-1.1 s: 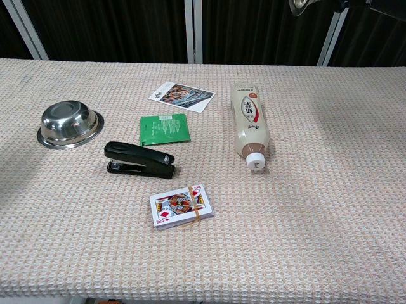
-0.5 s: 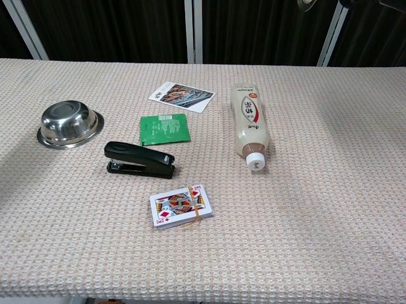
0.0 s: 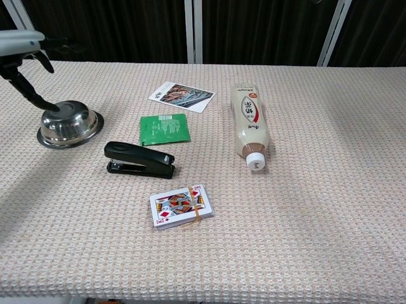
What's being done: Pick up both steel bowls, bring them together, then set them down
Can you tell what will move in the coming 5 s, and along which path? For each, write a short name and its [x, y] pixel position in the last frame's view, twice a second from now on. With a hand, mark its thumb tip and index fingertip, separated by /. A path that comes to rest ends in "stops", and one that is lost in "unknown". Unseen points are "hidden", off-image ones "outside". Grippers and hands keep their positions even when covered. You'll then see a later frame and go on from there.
steel bowl: [70, 124] [70, 124] [70, 124] [71, 116] [73, 84] hidden hidden hidden hidden hidden hidden
left robot hand: [58, 110]/[85, 49] [73, 134]/[106, 81] [66, 142]/[98, 96] [69, 133]/[95, 93] [73, 101]/[87, 59] outside outside outside outside outside outside

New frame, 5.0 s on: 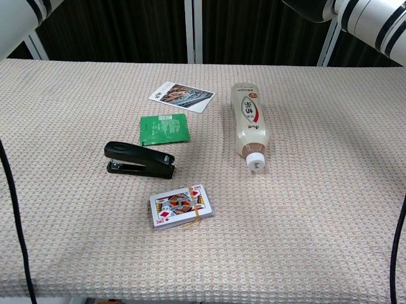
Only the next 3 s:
steel bowl: hidden hidden hidden [15, 82] [23, 105] [36, 124] [37, 125]
steel bowl: hidden hidden hidden [372, 79] [361, 117] [341, 141] [341, 141]
left robot hand: outside outside outside [1, 100]/[25, 58] [8, 109]/[33, 61] [18, 110]/[37, 53] outside
right robot hand: outside outside outside [378, 95]/[369, 46] [383, 115]/[369, 62] [379, 120]/[365, 61] outside

